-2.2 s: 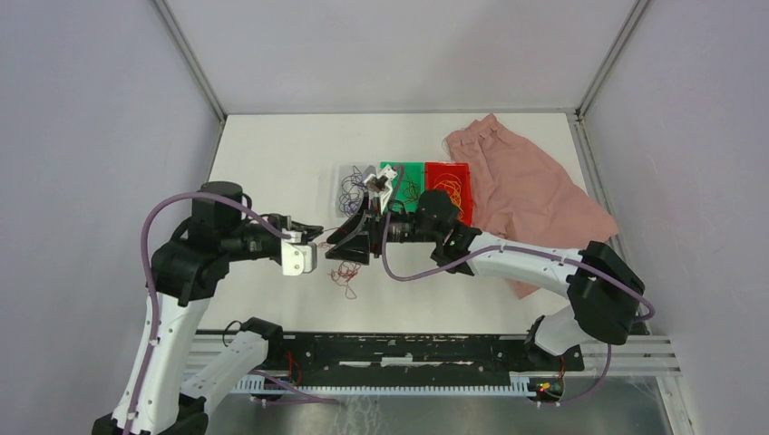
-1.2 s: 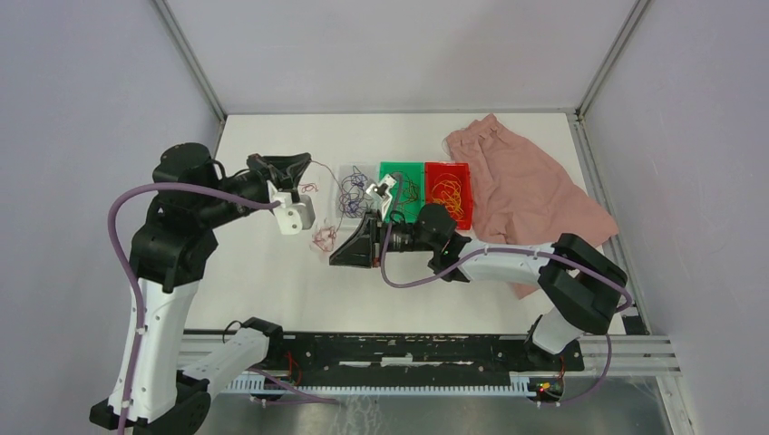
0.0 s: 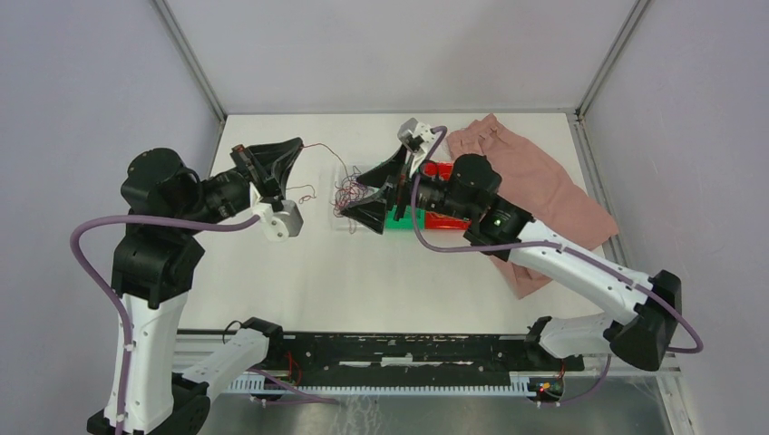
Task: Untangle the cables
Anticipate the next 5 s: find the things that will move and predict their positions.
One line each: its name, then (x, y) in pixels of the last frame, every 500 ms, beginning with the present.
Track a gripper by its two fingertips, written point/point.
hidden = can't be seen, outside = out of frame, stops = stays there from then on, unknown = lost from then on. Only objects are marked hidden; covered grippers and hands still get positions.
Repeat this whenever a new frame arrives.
thin red cable: (327, 179) (323, 180) (320, 173) (322, 144) (342, 133) (383, 138) (410, 144) (411, 149) (409, 170) (405, 188) (405, 187)
curly red cable: (348, 197) (343, 211) (334, 235) (331, 261) (339, 280) (354, 287) (364, 292) stops
robot's left gripper: (305, 140)/(305, 140) (307, 143)/(307, 143) (307, 136)/(307, 136) (304, 112)/(304, 112) (311, 92)/(311, 92) (370, 108)/(370, 108) (410, 118)/(410, 118) (410, 125)/(410, 125) (397, 155)/(397, 155) (402, 159)/(402, 159) (423, 159)/(423, 159)
robot's right gripper: (342, 208)/(357, 180) (317, 195)/(316, 184) (302, 220)/(301, 216) (307, 249)/(307, 247) (329, 272)/(330, 269) (366, 260)/(376, 251) (419, 211)/(429, 208) (447, 205)/(454, 204) (451, 201)/(457, 202) (419, 187)/(423, 187) (422, 187)/(424, 187)

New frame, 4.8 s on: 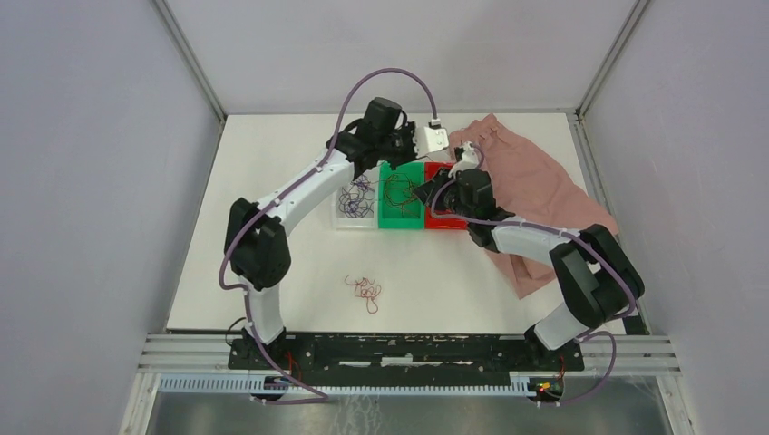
thin red cable: (404, 189) (406, 183) (430, 149) (428, 144) (410, 136) (403, 150) (401, 167) (398, 188) (398, 195) (397, 200) (395, 207)
robot's left gripper: (417, 153)/(417, 153) (441, 146)/(441, 146) (443, 130)/(443, 130) (443, 126)/(443, 126) (414, 113)/(414, 113) (402, 138)/(402, 138) (397, 144)/(397, 144) (387, 168)/(387, 168) (386, 175)/(386, 175) (391, 180)/(391, 180) (394, 201)/(394, 201)
robot's right gripper: (415, 189)/(417, 189) (433, 183)/(437, 183) (399, 189)/(413, 185) (380, 160)/(394, 157) (398, 169)/(404, 168) (400, 184)/(415, 181) (393, 172)/(408, 169) (371, 182)/(383, 177) (368, 192)/(374, 188) (366, 188)/(366, 188) (362, 181)/(362, 181)

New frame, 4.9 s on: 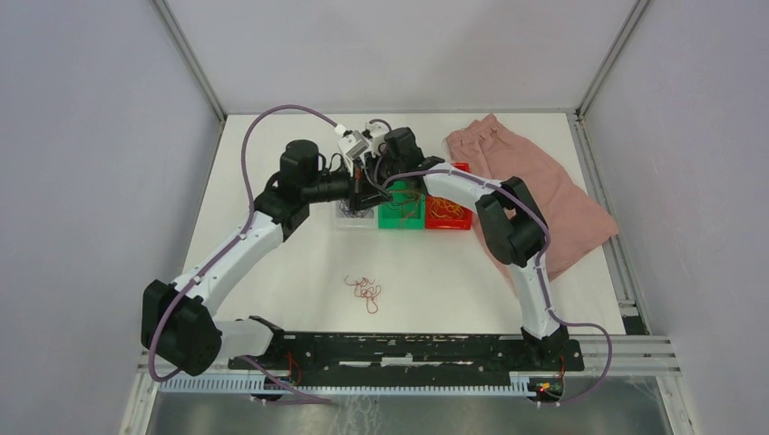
thin red cable: (395, 204) (394, 219) (394, 227) (404, 193) (421, 171) (416, 171) (406, 190) (404, 195) stops
robot's left gripper: (393, 198)/(393, 198) (392, 209)/(392, 209) (392, 216)/(392, 216) (414, 180)/(414, 180) (425, 157)/(425, 157) (412, 157)/(412, 157) (396, 166)/(396, 166) (392, 170)/(392, 170) (395, 182)/(395, 182) (404, 176)/(404, 176) (405, 181)/(405, 181)
robot's right gripper: (363, 184)/(363, 184) (368, 165)/(369, 165) (363, 175)/(363, 175) (375, 171)/(382, 170) (451, 139)/(460, 141) (458, 144)/(464, 145) (424, 164)/(428, 164) (412, 180)/(414, 180) (406, 181)/(408, 181) (414, 181)/(416, 181) (434, 196)/(436, 196)

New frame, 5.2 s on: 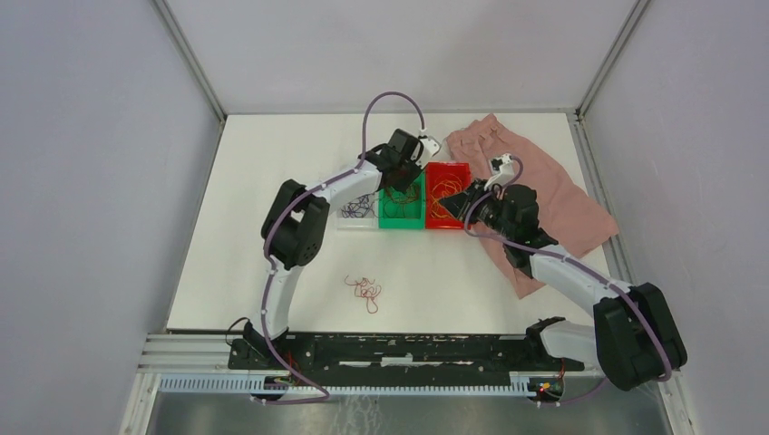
curly red cable: (364, 292) (364, 292) (364, 292) (364, 292) (364, 292) (364, 292) (364, 292) (364, 292) (375, 264) (389, 227) (399, 202)
robot's left gripper: (405, 183)/(405, 183) (402, 177)/(412, 186) (390, 167)/(409, 185) (364, 143)/(388, 162) (305, 144)/(332, 157) (307, 158)/(332, 171) (292, 160)/(318, 173) (286, 164)/(312, 178) (282, 161)/(308, 176) stops
robot's right gripper: (440, 200)/(442, 200) (435, 202)/(438, 201) (428, 207)/(430, 206) (385, 195)/(388, 194) (385, 199)/(386, 199) (389, 200)/(391, 199) (369, 203)/(386, 188) (361, 299)/(370, 281) (371, 252)/(371, 252) (393, 199)/(393, 199) (399, 196)/(399, 196)

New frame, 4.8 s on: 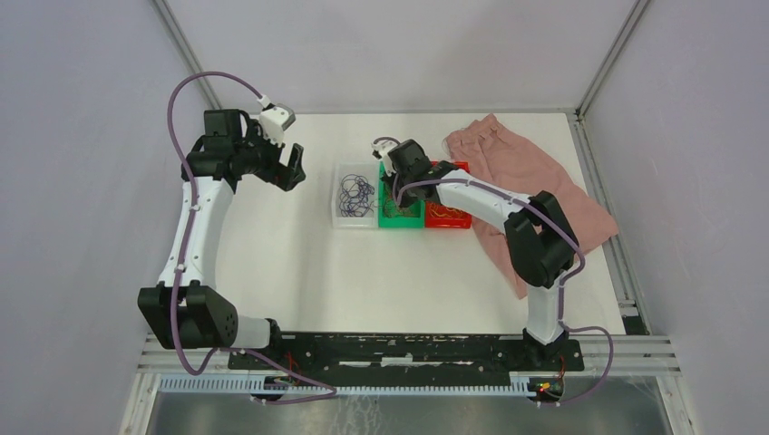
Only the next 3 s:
robot's left gripper: (277, 159)/(304, 175) (277, 159)/(304, 176) (278, 160)/(304, 176) (278, 175)/(305, 187) (287, 208)/(314, 213) (280, 220)/(309, 224) (278, 203)/(307, 206)
robot's right gripper: (399, 200)/(399, 200) (401, 199)/(401, 199) (391, 184)/(417, 167) (438, 176)/(475, 166) (543, 206)/(575, 223) (524, 205)/(556, 215) (516, 207)/(549, 214)

